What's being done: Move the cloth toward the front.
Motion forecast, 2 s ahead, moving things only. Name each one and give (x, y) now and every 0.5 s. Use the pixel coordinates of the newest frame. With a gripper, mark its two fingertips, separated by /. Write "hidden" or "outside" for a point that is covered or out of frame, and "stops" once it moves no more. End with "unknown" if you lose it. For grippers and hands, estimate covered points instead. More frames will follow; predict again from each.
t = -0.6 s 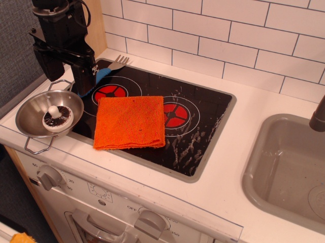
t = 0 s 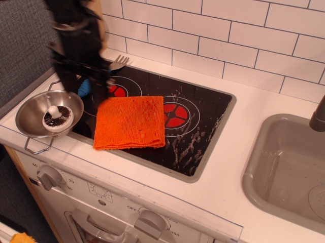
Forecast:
orange cloth: (130, 123) (130, 122) (131, 122) (144, 100) (157, 84)
robot gripper: (72, 90)/(101, 104) (102, 105)/(130, 121) (113, 116)/(139, 132) (129, 93)/(153, 107) (142, 75)/(166, 87)

